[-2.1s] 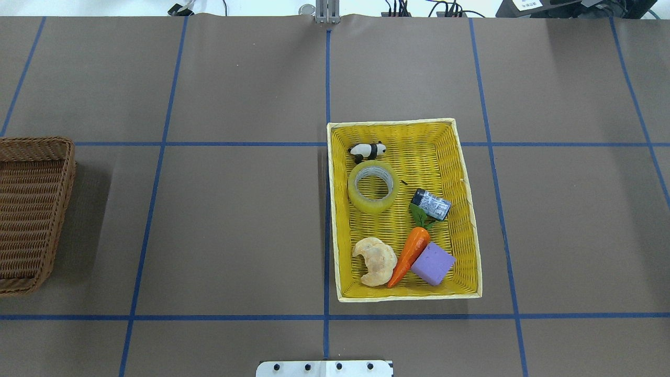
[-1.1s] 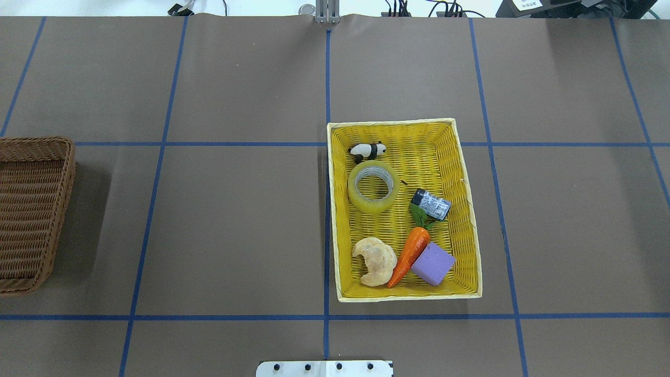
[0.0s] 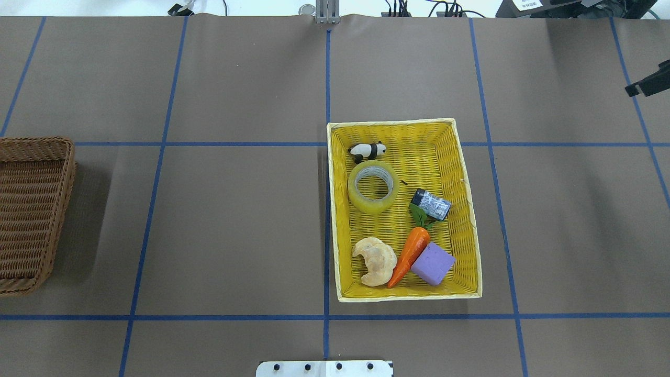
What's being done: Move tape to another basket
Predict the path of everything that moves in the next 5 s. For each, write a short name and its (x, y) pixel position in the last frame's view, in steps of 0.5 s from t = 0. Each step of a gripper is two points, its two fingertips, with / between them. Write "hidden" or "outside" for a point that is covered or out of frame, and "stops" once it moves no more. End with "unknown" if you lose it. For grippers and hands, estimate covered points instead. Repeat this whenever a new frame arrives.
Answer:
yellowish roll of tape: (373, 186) (373, 186) (373, 186) (373, 186) (373, 186) (373, 187) (371, 190) (357, 172) (343, 154) (327, 136) (276, 122)
robot's left gripper: outside outside outside outside outside outside outside outside outside outside (36, 78)/(61, 93)
robot's right gripper: (629, 93)/(658, 72) (525, 119)/(554, 99) (431, 154)/(462, 134) (390, 180)/(425, 164) (380, 190)/(413, 175) (380, 189)/(406, 176) (386, 184)/(394, 180) (388, 165)/(396, 162) (374, 143)/(383, 139) (345, 130)/(354, 127) (288, 115)/(298, 113)

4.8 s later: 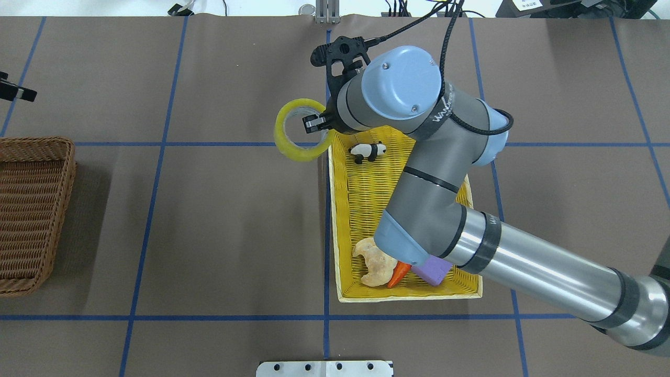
yellowish roll of tape: (305, 130) (249, 115) (224, 115) (210, 115) (199, 115) (192, 118) (192, 121) (190, 122) (183, 124) (148, 127) (112, 129)
robot's left gripper: (7, 79)/(33, 96) (72, 80)/(96, 91) (139, 92)/(162, 100) (157, 97)/(178, 104) (160, 99)/(180, 105) (162, 101)/(181, 107) (169, 106)/(181, 111) (170, 107)/(181, 112) (167, 108)/(178, 112) (156, 102)/(166, 105) (118, 101)/(129, 104)
robot's right gripper: (319, 124)/(329, 121) (265, 111)/(274, 109) (235, 112)/(245, 110) (230, 112)/(240, 110) (216, 111)/(227, 109) (210, 115)/(221, 113) (211, 119)/(221, 117) (204, 127)/(232, 123) (210, 137)/(254, 129) (252, 119)/(294, 113) (341, 74)/(379, 72)

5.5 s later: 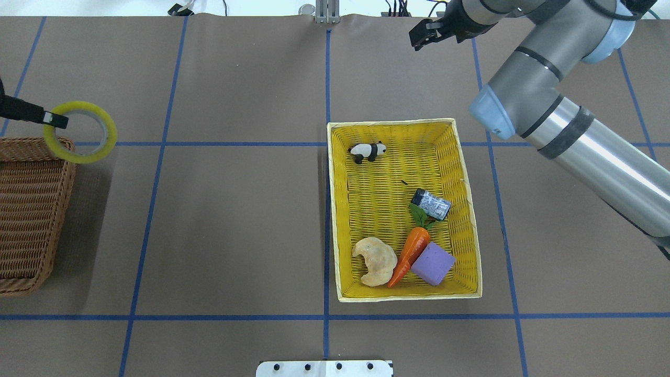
yellowish roll of tape: (80, 132) (28, 151) (10, 174) (1, 186) (1, 187) (2, 190) (3, 193) stops
robot's left gripper: (61, 120)/(70, 122) outside/(9, 144) outside outside outside outside outside outside outside outside outside
robot's right gripper: (415, 48)/(454, 40) (506, 44)/(542, 32) (595, 57)/(630, 41) outside outside outside outside outside outside outside outside

